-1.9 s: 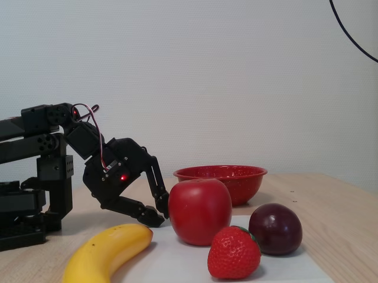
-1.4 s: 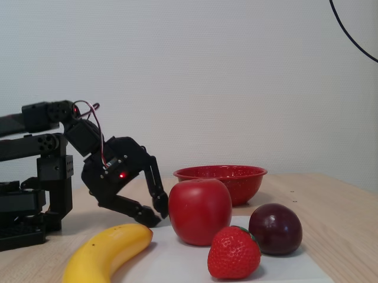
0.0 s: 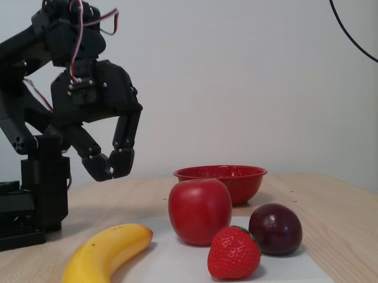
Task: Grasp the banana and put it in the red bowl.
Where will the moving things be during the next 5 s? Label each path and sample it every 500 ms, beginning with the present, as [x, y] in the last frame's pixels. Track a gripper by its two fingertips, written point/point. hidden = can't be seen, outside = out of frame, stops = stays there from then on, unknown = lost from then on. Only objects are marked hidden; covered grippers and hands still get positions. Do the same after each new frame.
yellow banana: [100, 259] [100, 259] [100, 259] [100, 259] [100, 260] [99, 260] [99, 261] [95, 259] [88, 253] [146, 197] [205, 141]
black robot gripper: [107, 179]/[116, 177] [90, 189]/[102, 188] [71, 205]/[94, 202] [43, 229]/[110, 219] [33, 248]/[128, 246] [45, 257]/[127, 255] [58, 265]/[126, 264] [63, 266]/[122, 266] [59, 256]/[113, 256] [112, 206]/[162, 200] [164, 157]/[211, 143]

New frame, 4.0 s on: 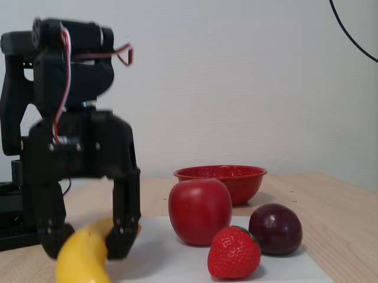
yellow banana: [88, 253] [146, 197] [205, 141] [225, 118] [230, 118] [222, 143] [213, 169] stops
black robot gripper: [59, 256]/[113, 256] [112, 206]/[162, 200] [164, 157]/[211, 143] [188, 136]/[221, 122] [198, 130]/[222, 117] [192, 140]/[214, 129] [186, 150]/[206, 140] [193, 138]/[199, 136] [194, 117]/[200, 114] [178, 121]/[186, 116] [170, 150]/[180, 144]

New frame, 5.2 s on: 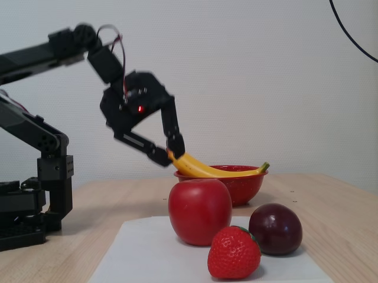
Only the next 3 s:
black robot gripper: [168, 165]/[178, 158] [167, 187]/[175, 180] [167, 209]/[172, 202] [164, 223]/[170, 216] [162, 223]/[168, 217] stops

